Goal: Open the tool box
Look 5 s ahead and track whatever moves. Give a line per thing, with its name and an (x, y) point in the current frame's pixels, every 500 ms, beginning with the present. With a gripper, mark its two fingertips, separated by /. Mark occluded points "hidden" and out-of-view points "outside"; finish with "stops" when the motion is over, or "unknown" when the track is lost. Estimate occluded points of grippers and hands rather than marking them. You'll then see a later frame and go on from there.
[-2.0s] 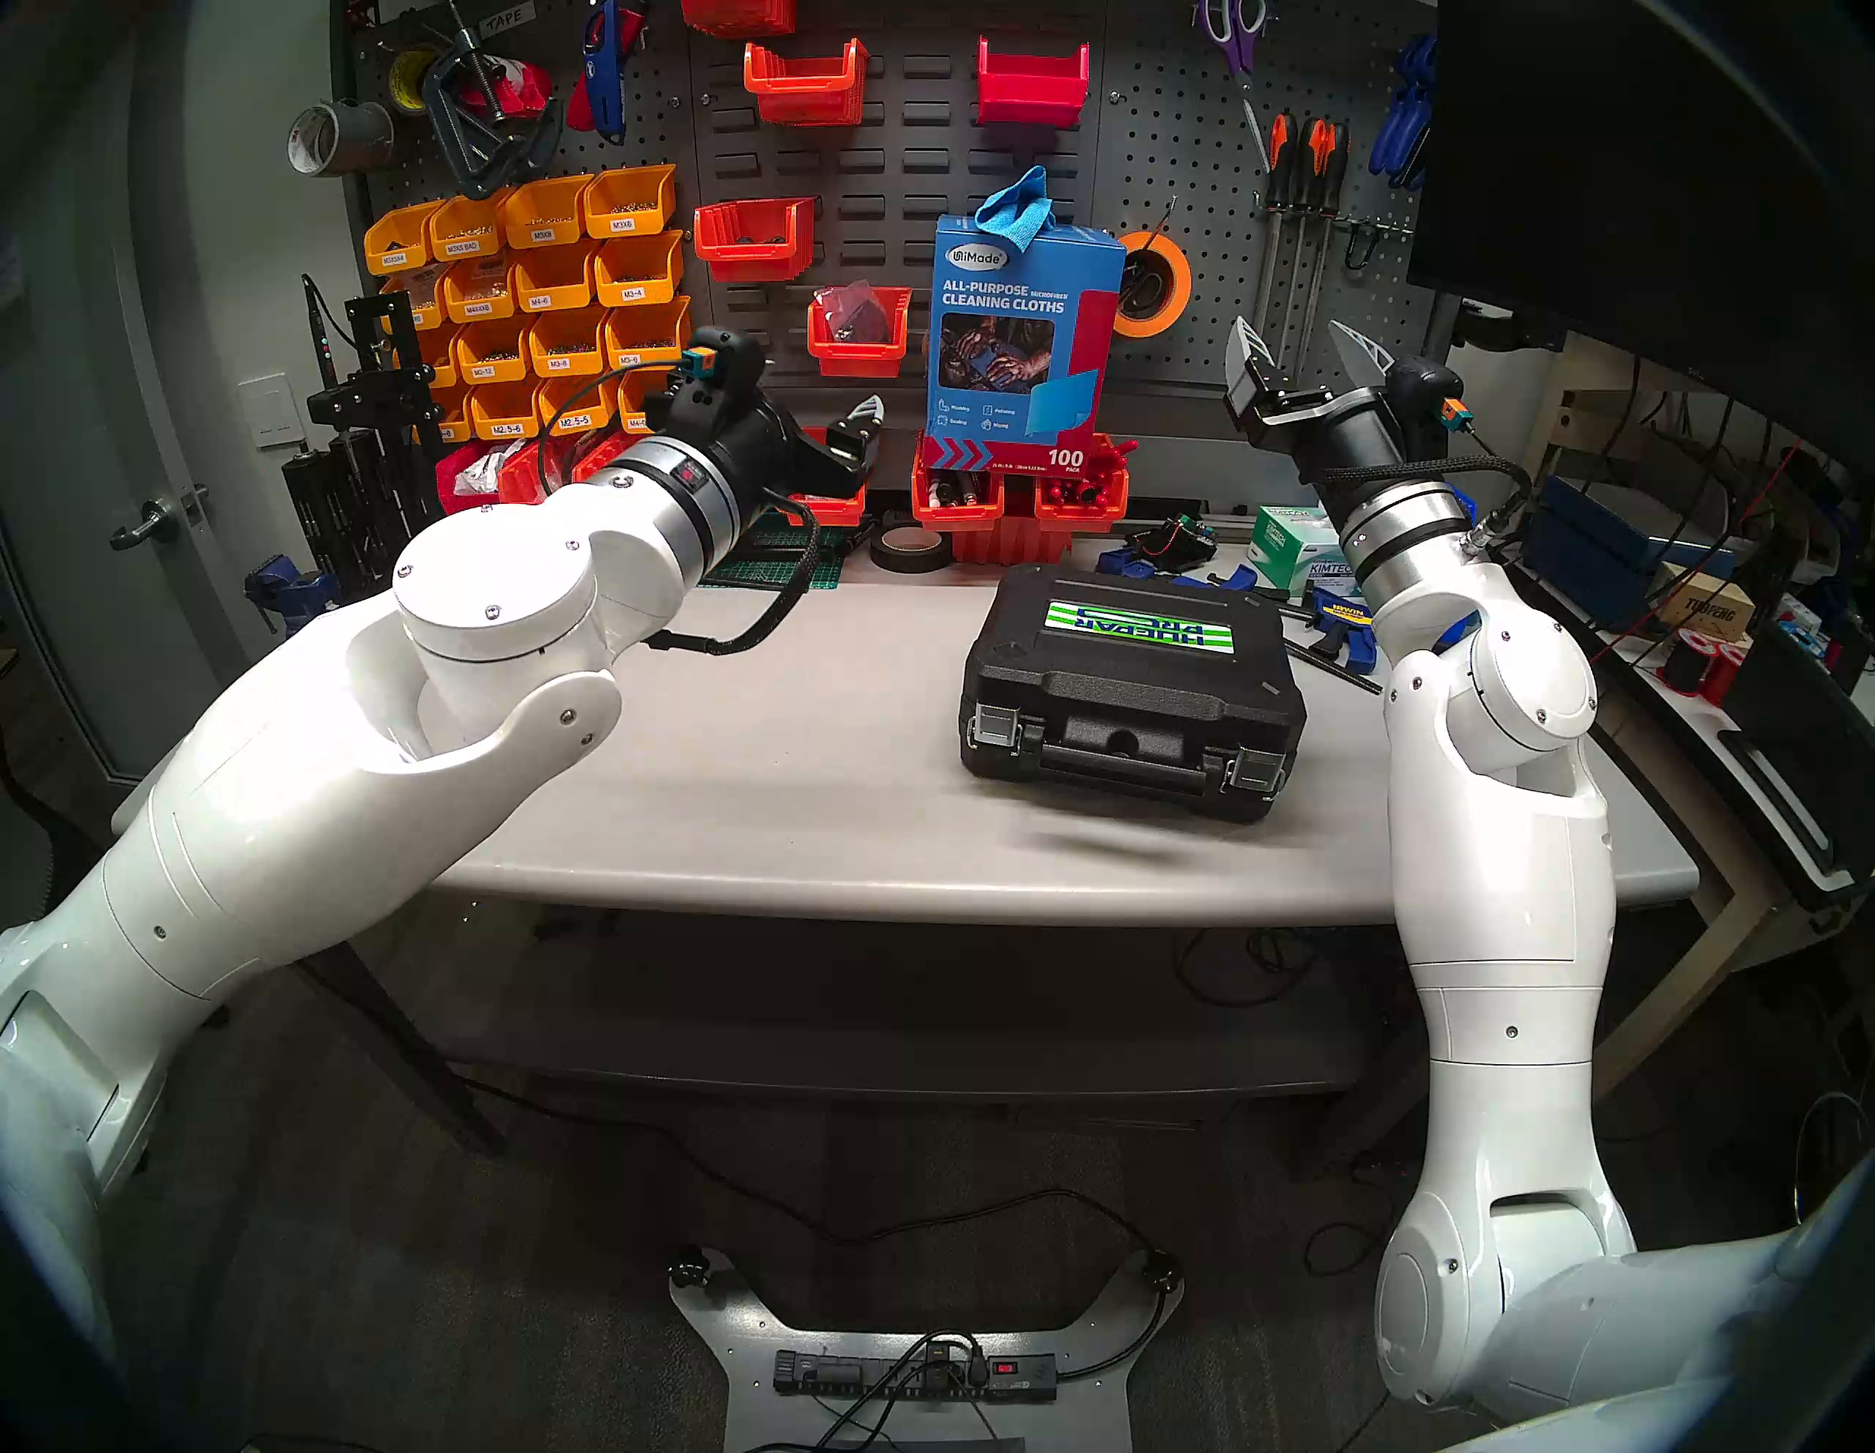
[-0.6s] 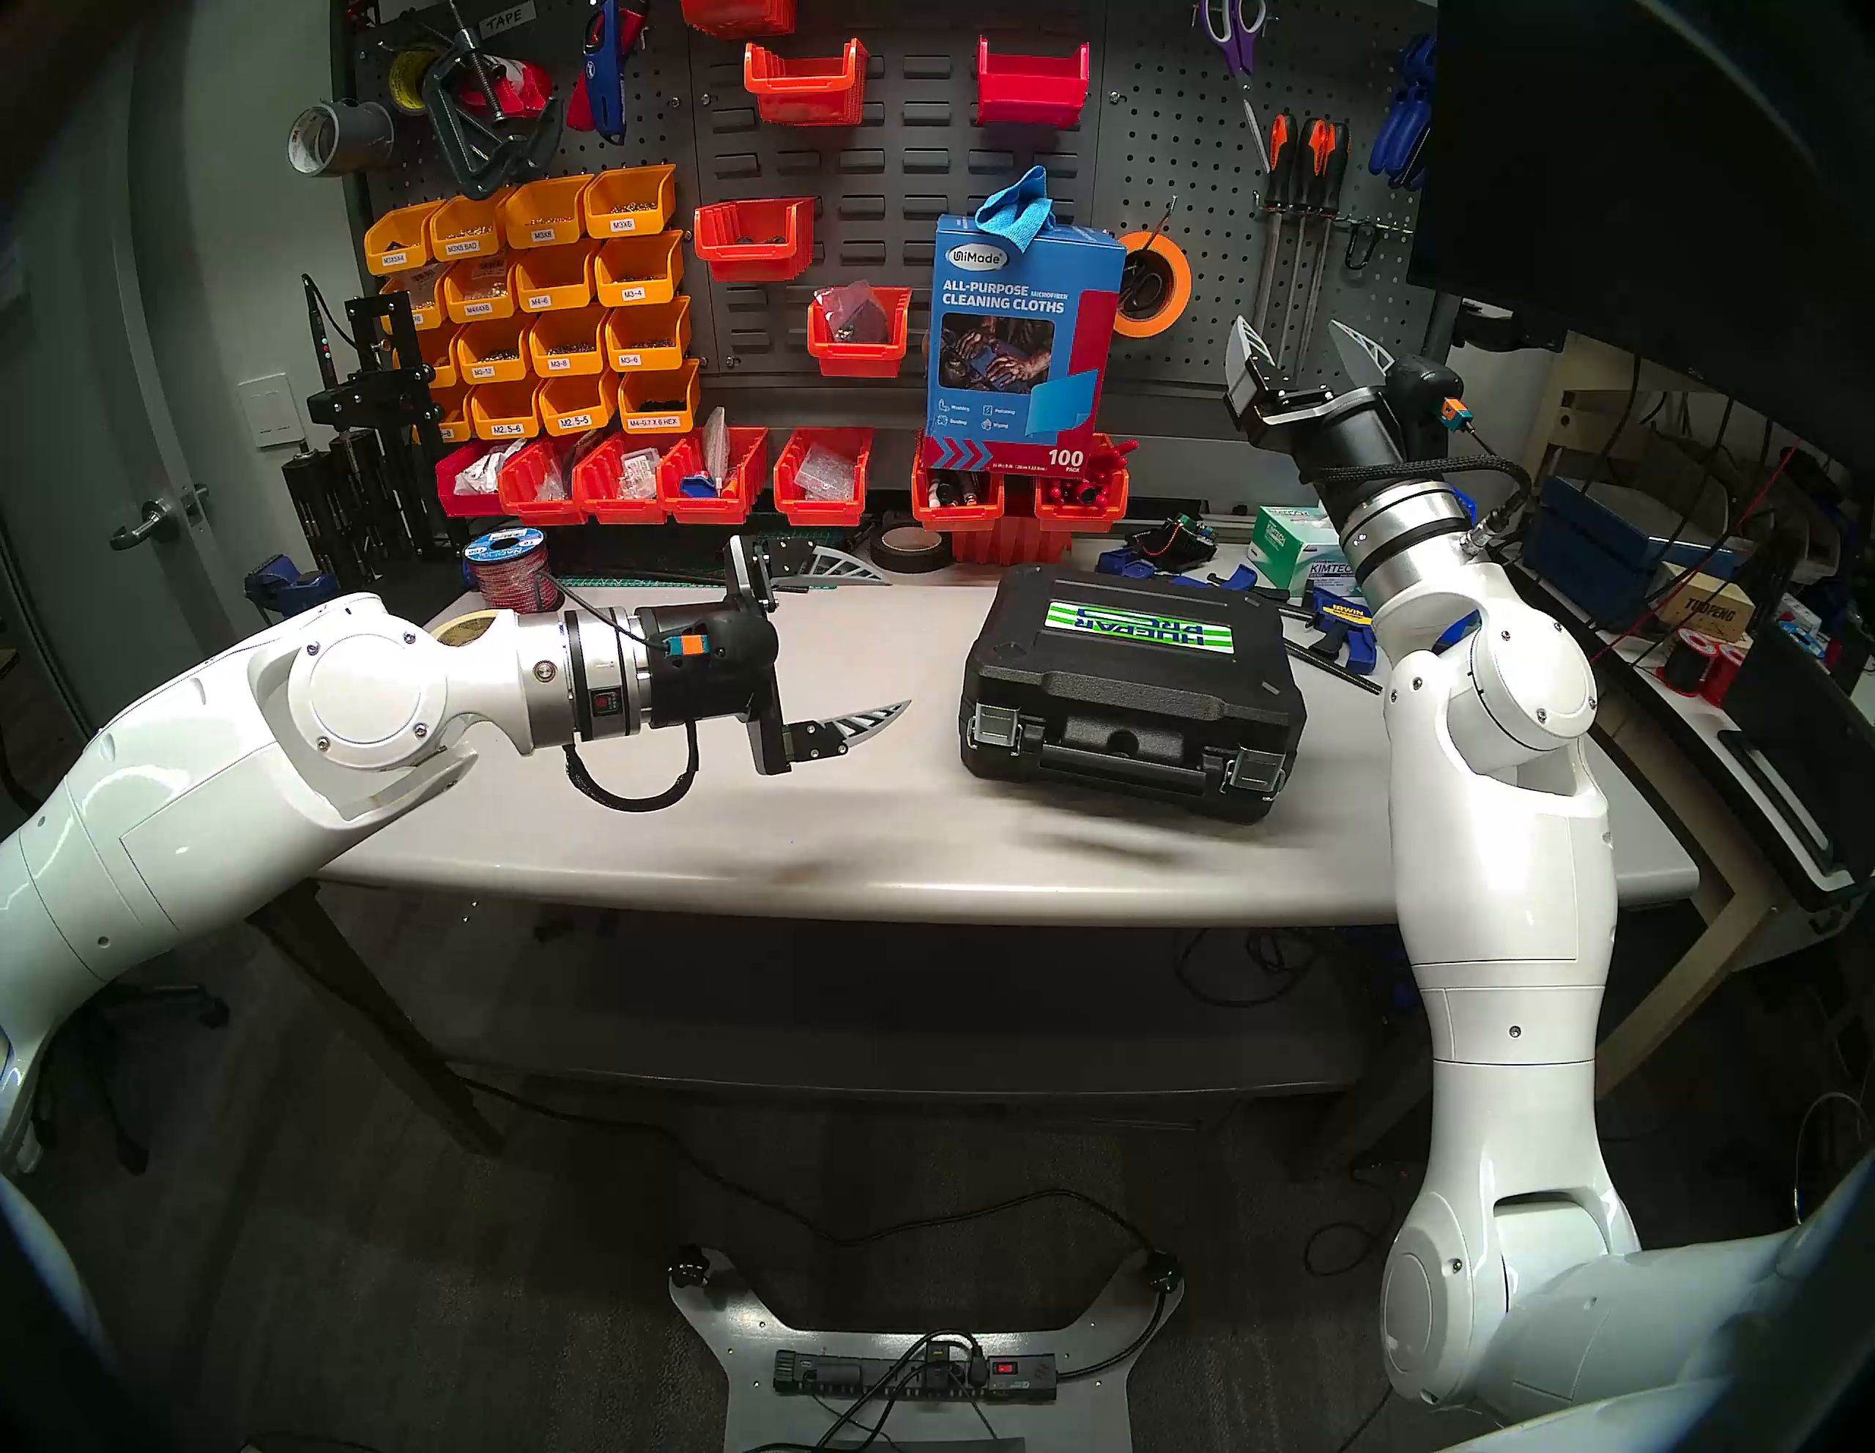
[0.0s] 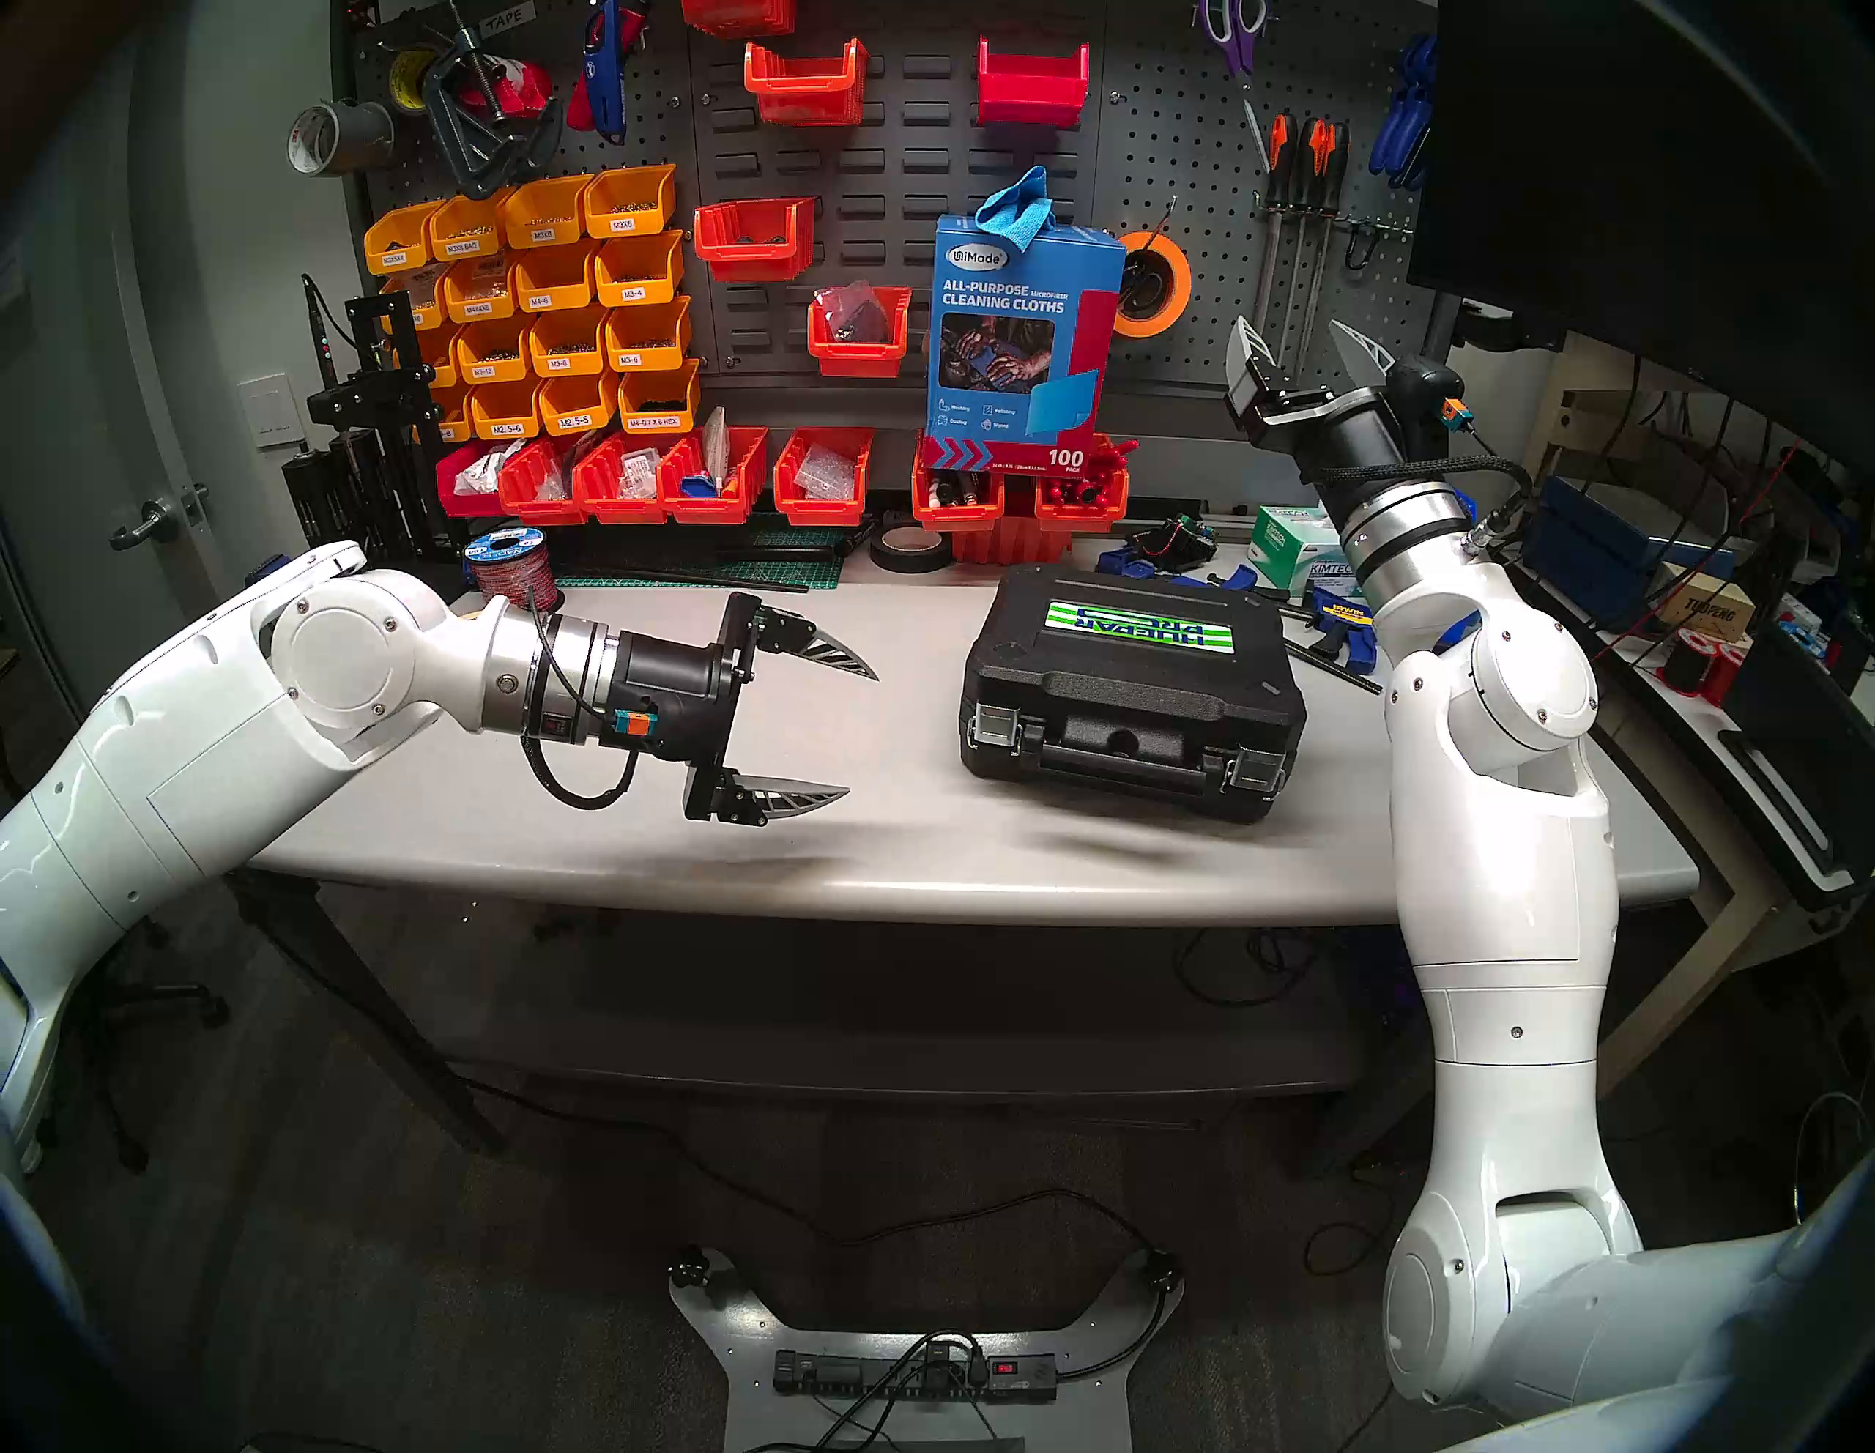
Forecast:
robot's left gripper: (821, 660)/(793, 771) (946, 667)/(898, 771) (977, 694)/(916, 780) (1000, 703)/(933, 777) (993, 683)/(927, 755) (963, 683)/(899, 754) (970, 754)/(916, 809) (992, 748)/(937, 820) (1043, 484)/(1033, 626) (942, 310)/(1015, 429) (922, 325)/(1008, 428)
robot's right gripper: (1360, 361)/(1271, 358) (1361, 361)/(1271, 359) (1361, 362)/(1272, 359) (1360, 362)/(1271, 359) (1361, 362)/(1271, 359) (1361, 361)/(1272, 359) (1360, 361)/(1271, 359) (1361, 361)/(1272, 358) (1360, 362)/(1271, 359) (1361, 361)/(1272, 358) (1451, 311)/(1364, 314)

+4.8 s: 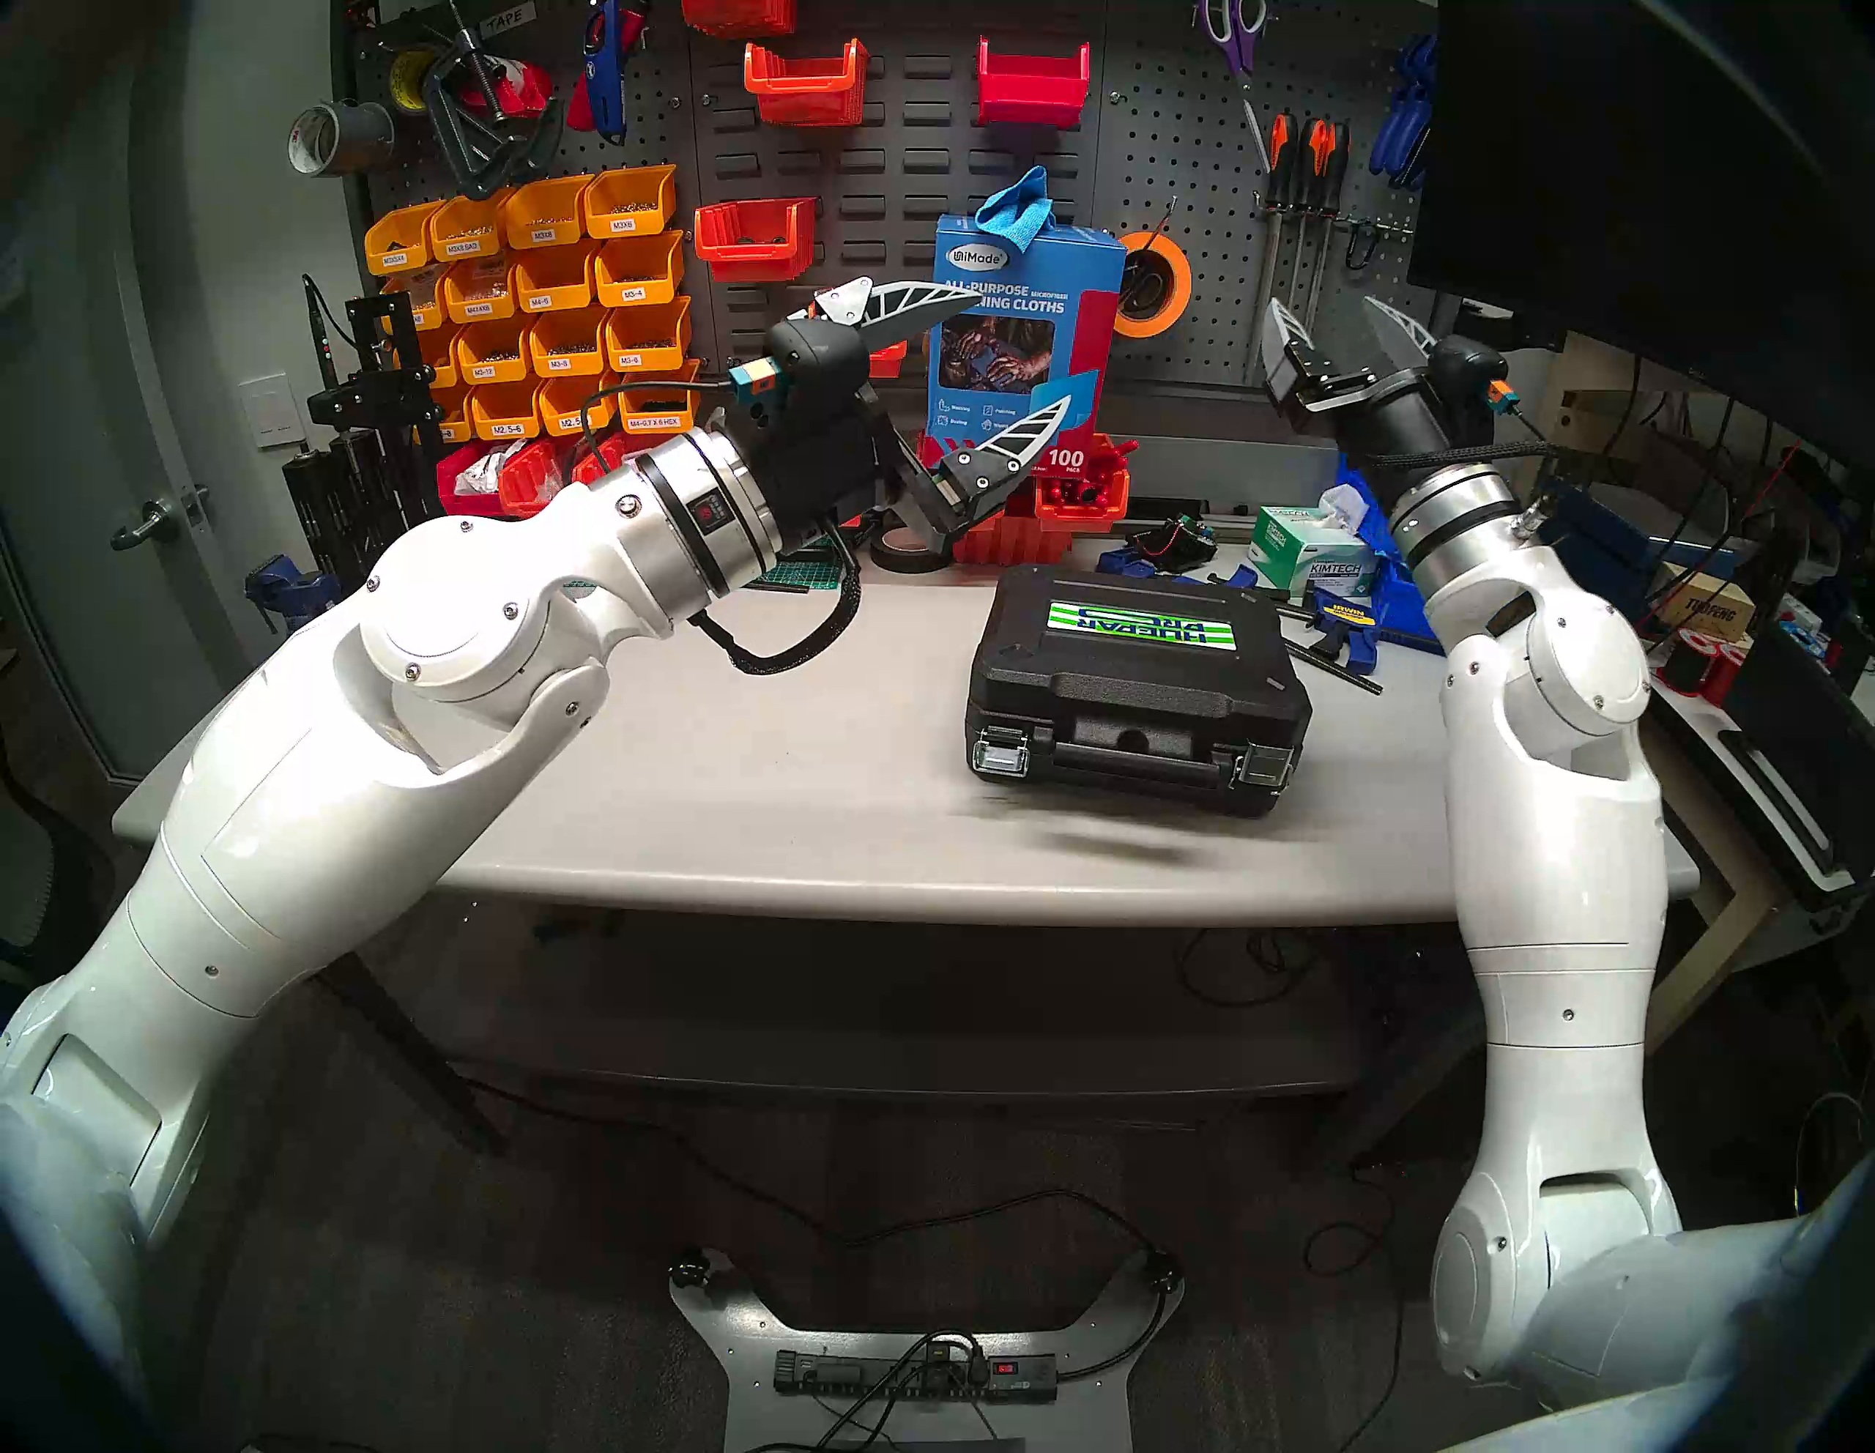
black tool box: (1137, 688) (1137, 688) (1137, 688) (1137, 688) (1137, 688) (1137, 688) (1137, 688) (1137, 688) (1131, 687) (1106, 680) (1080, 674)
robot's right gripper: (1394, 340)/(1306, 342) (1476, 292)/(1398, 308) (1427, 446)/(1371, 481) (1390, 595)/(1352, 646) (1400, 684)/(1358, 761) (1407, 803)/(1394, 919) (1364, 809)/(1377, 932) (1345, 744)/(1350, 861) (1320, 737)/(1325, 851) (1303, 788)/(1316, 903) (1281, 928)/(1281, 933)

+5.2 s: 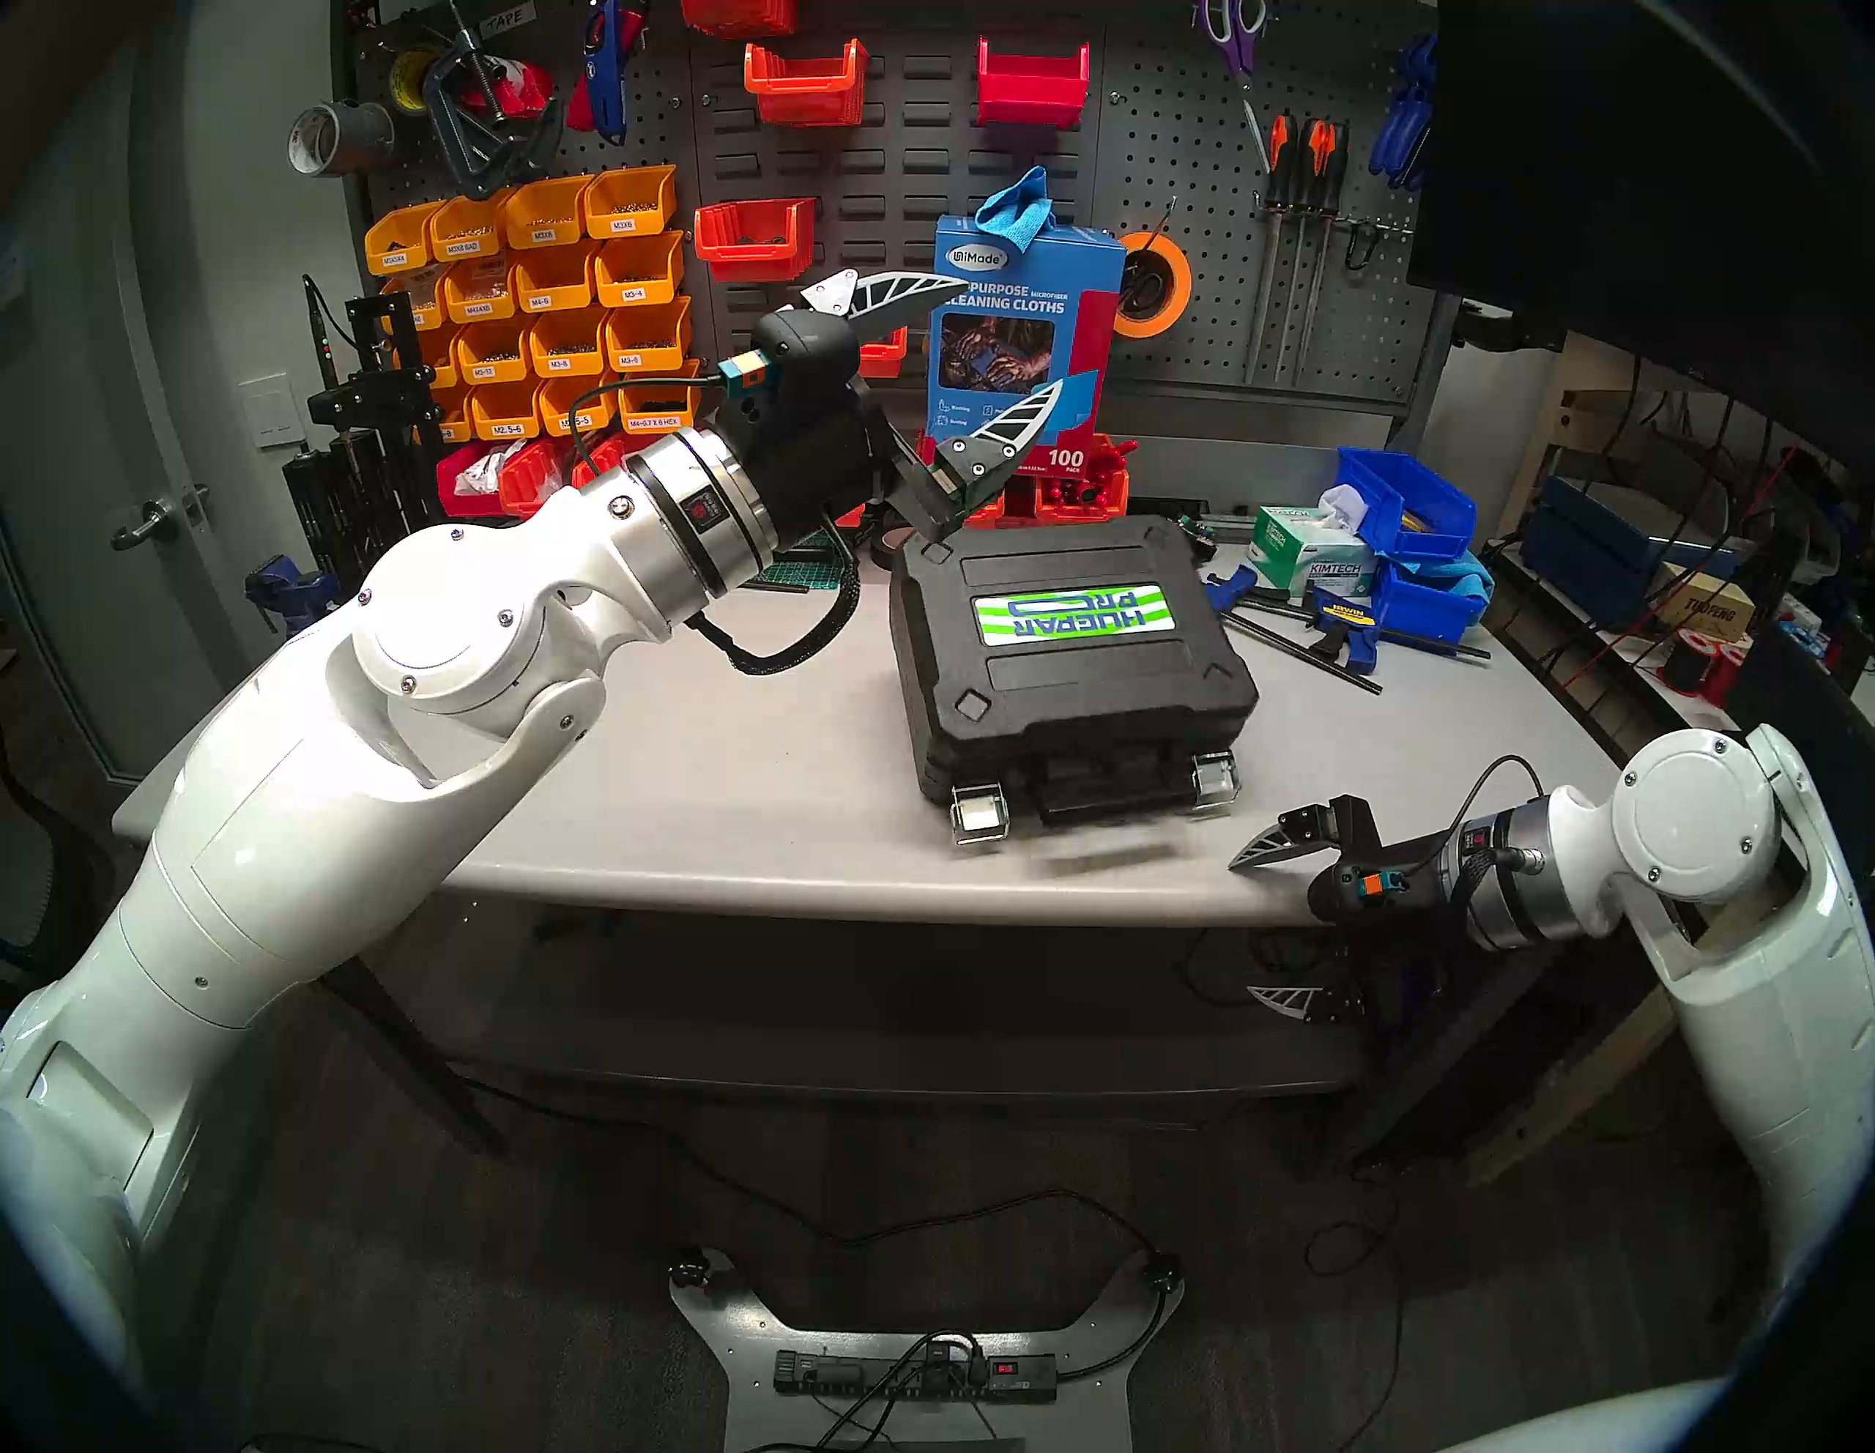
robot's left gripper: (911, 308)/(1001, 410) (911, 308)/(1002, 410) (911, 308)/(1001, 410) (911, 308)/(1001, 410) (911, 309)/(1002, 411) (1015, 370)/(1087, 493) (1178, 564)/(1196, 718) (1116, 661)/(1111, 794) (1094, 700)/(1090, 819) (1079, 702)/(1074, 813) (1093, 698)/(1087, 807)
robot's right gripper: (1282, 871)/(1296, 982) (1306, 865)/(1318, 976) (1382, 807)/(1372, 909) (1510, 709)/(1477, 800) (1542, 685)/(1500, 768) stops

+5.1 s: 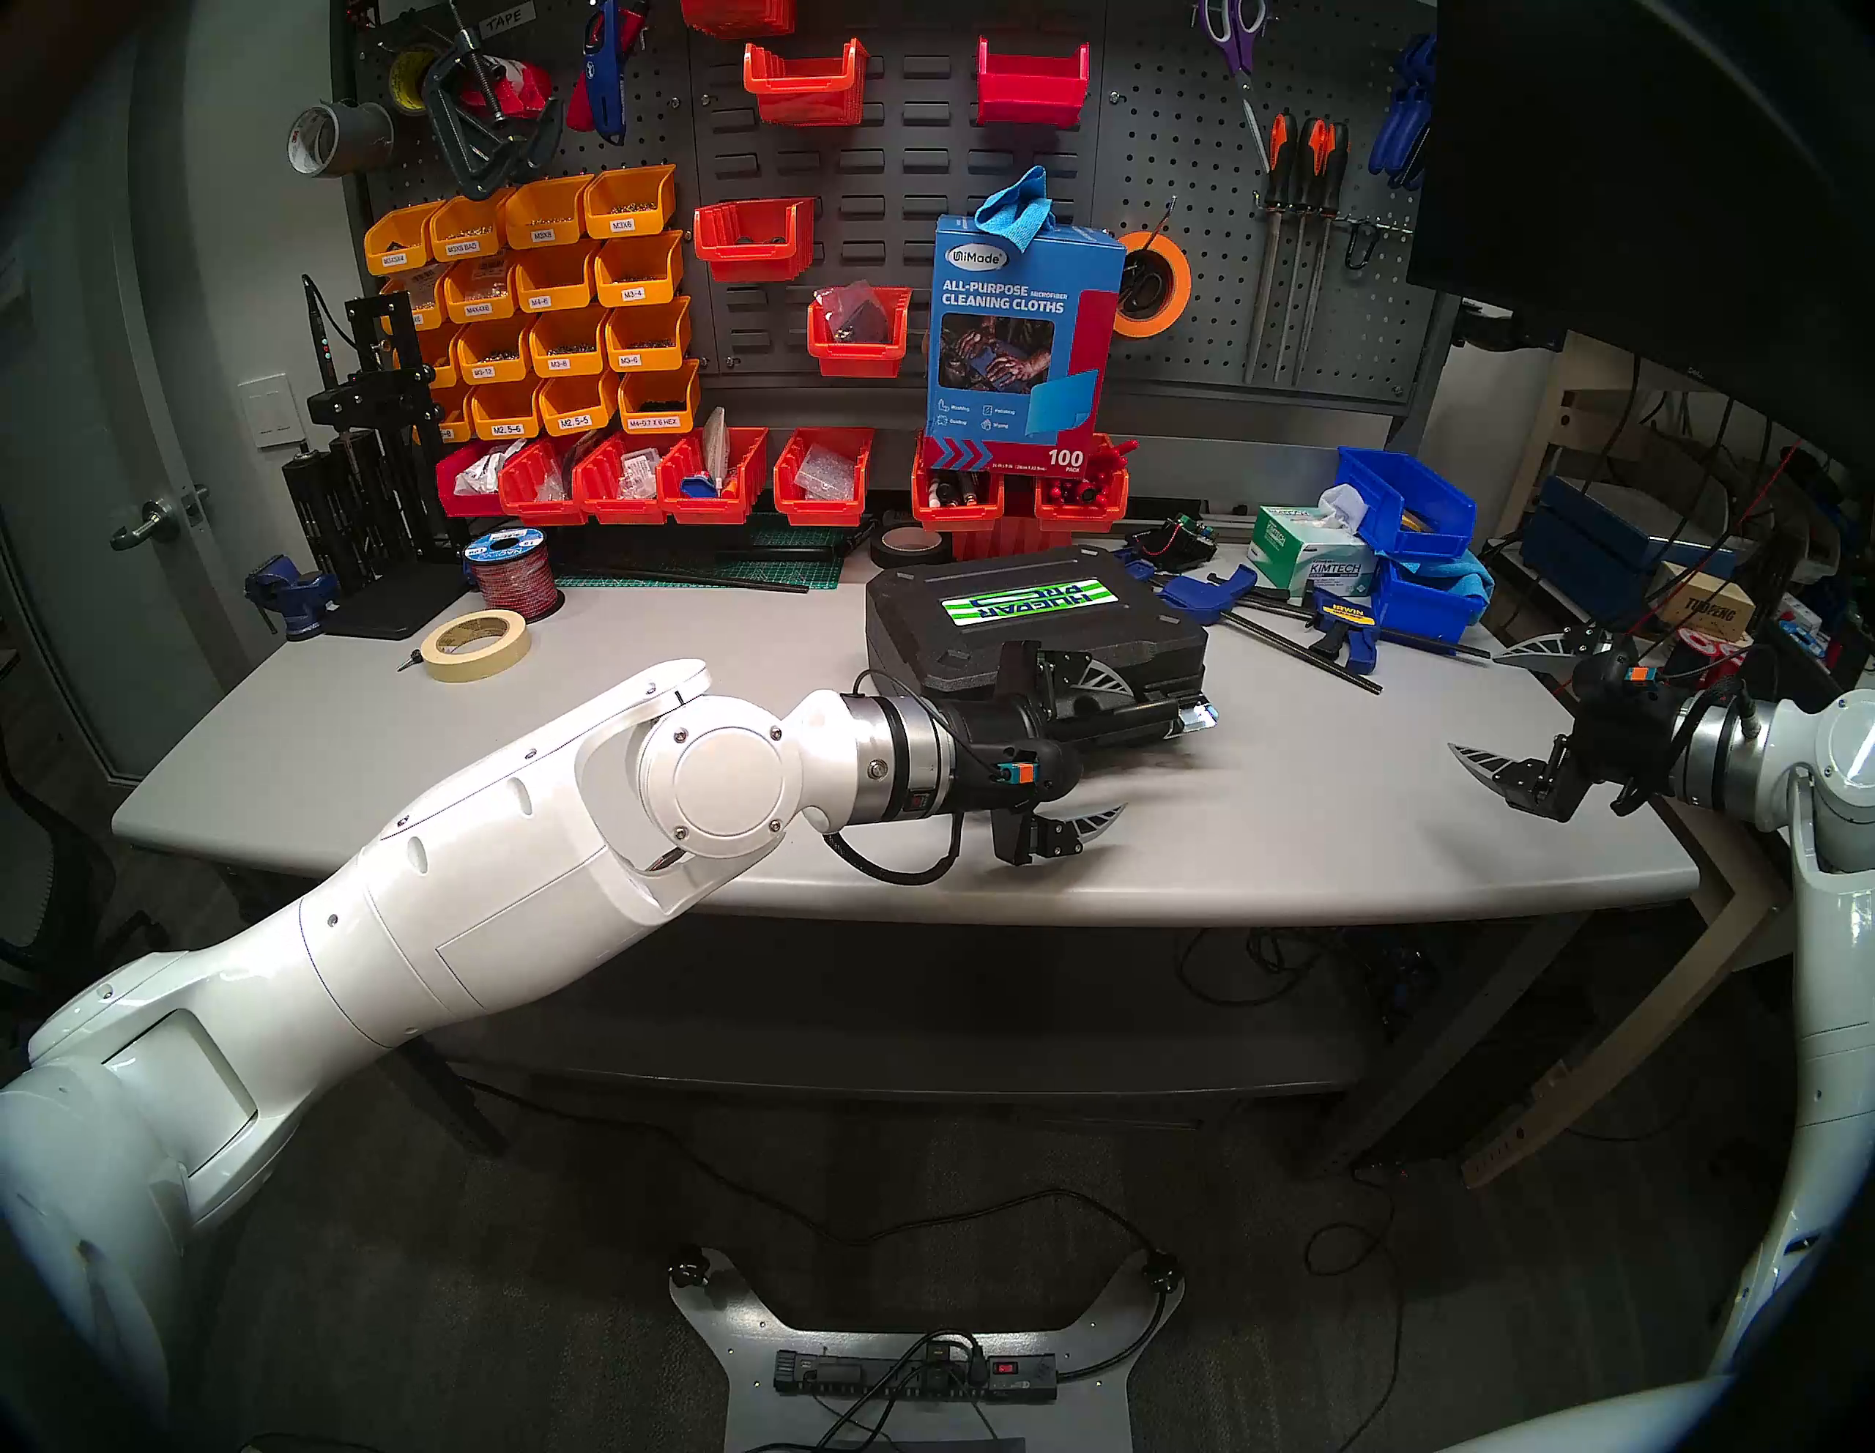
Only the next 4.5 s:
black tool box: (1037, 665) (1037, 665) (1045, 660) (1046, 649) (1028, 608) (974, 574) (889, 584) (850, 603) (845, 618) (839, 633)
robot's left gripper: (1091, 692)/(1084, 800) (1070, 657)/(1068, 758) (1082, 702)/(1081, 728) (1098, 627)/(1103, 653) (1042, 441)/(1055, 461) (903, 325)/(920, 333) (723, 349)/(741, 346) (594, 454)/(611, 447) (565, 621)/(578, 615) (498, 591)/(568, 560)

